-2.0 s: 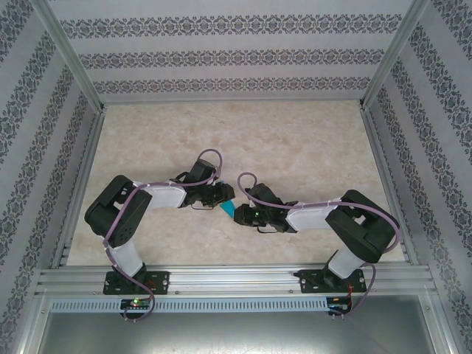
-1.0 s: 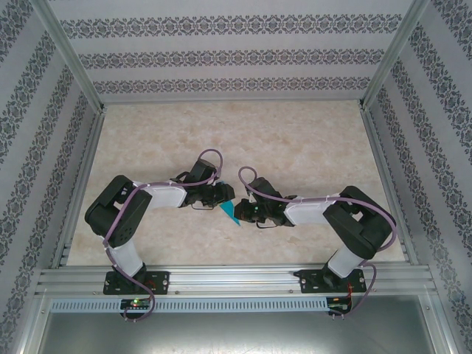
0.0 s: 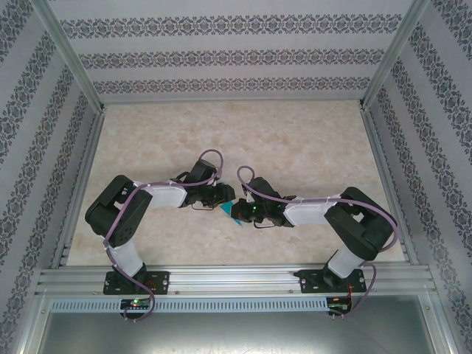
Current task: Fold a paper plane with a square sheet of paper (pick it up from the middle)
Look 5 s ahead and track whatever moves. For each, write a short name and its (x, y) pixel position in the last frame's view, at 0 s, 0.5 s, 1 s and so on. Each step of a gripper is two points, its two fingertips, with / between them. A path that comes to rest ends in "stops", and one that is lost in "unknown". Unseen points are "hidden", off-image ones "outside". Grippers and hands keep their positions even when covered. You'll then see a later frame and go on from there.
robot's right gripper: (232, 214)/(232, 214) (233, 218)/(233, 218) (235, 220)/(235, 220) (238, 224)/(238, 224) (238, 219)/(238, 219) (228, 214)/(228, 214) (230, 215)/(230, 215) (235, 221)/(235, 221) (240, 225)/(240, 225) (231, 213)/(231, 213) (232, 216)/(232, 216)

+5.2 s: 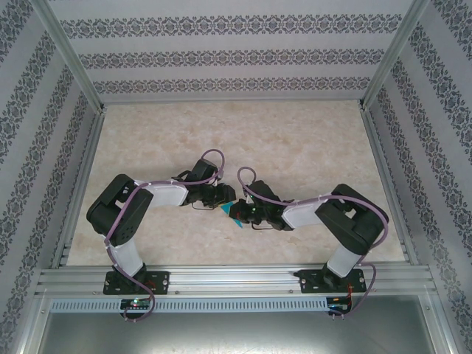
robot's left gripper: (228, 202)/(235, 199) (227, 199)/(235, 197) (225, 201)/(232, 199) (220, 197)/(227, 195) (211, 189)/(218, 187) (199, 182)/(207, 179) (216, 189)/(222, 187) (213, 192)/(219, 190) stops
robot's right gripper: (230, 214)/(230, 214) (228, 214)/(228, 214) (228, 214)/(228, 214) (229, 215)/(229, 215) (229, 215)/(229, 215) (228, 217)/(228, 217) (228, 217)/(228, 217) (217, 207)/(217, 207) (219, 213)/(219, 213) (230, 222)/(230, 222) (240, 230)/(240, 230)

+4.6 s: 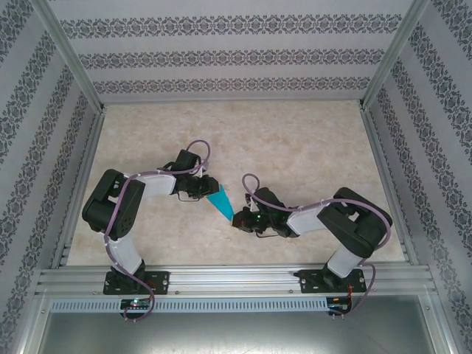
robot's left gripper: (213, 192)/(218, 191) (213, 192)/(218, 190) (213, 192)/(218, 190) (212, 192)/(220, 189) (218, 202)/(224, 199) (204, 190)/(210, 186) (196, 187)/(203, 183) (193, 192)/(202, 187) (202, 201)/(214, 198) (207, 199)/(222, 197) (210, 200)/(228, 199)
robot's right gripper: (232, 224)/(232, 224) (235, 223)/(235, 223) (228, 214)/(228, 214) (225, 215)/(225, 215) (226, 215)/(226, 215) (225, 217)/(225, 217) (225, 217)/(225, 217) (225, 218)/(225, 218) (226, 215)/(226, 215) (248, 212)/(252, 213) (249, 210)/(253, 211)

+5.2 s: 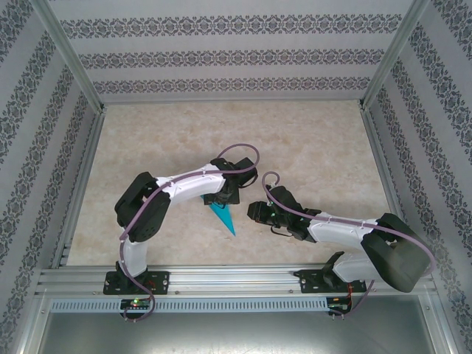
teal folded paper: (218, 206) (218, 206) (217, 208) (216, 210) (215, 212) (215, 212) (215, 212) (219, 208) (233, 196) (245, 191) (240, 191)
robot's left gripper: (211, 200)/(229, 200) (212, 201)/(226, 201) (210, 204)/(214, 204) (205, 209)/(205, 209) (206, 208)/(207, 208) (206, 207)/(207, 207) (206, 207)/(207, 207) (206, 207)/(208, 207) (198, 196)/(205, 195) (188, 196)/(195, 195) (184, 199)/(192, 197)
robot's right gripper: (249, 210)/(253, 212) (249, 211)/(253, 212) (243, 210)/(249, 212) (224, 213)/(231, 214) (218, 214)/(224, 215) (214, 218)/(221, 219) (215, 218)/(220, 218) (217, 219)/(218, 219) (238, 196)/(238, 196) (248, 199)/(249, 199) (244, 197)/(245, 197)

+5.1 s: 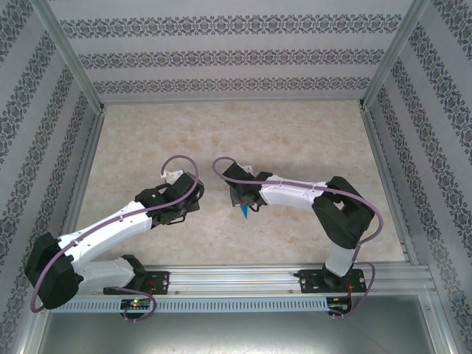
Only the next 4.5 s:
robot's left gripper: (183, 200)/(191, 198) (183, 199)/(192, 197) (184, 200)/(192, 198) (184, 200)/(193, 198) (177, 196)/(191, 193) (122, 181)/(149, 169) (127, 179)/(153, 175) (135, 167)/(161, 166) stops
robot's right gripper: (243, 196)/(244, 196) (240, 199)/(246, 198) (237, 197)/(244, 197) (235, 195)/(244, 195) (251, 169)/(269, 168) (326, 177)/(353, 184) (309, 165)/(335, 167) (309, 162)/(335, 164) stops

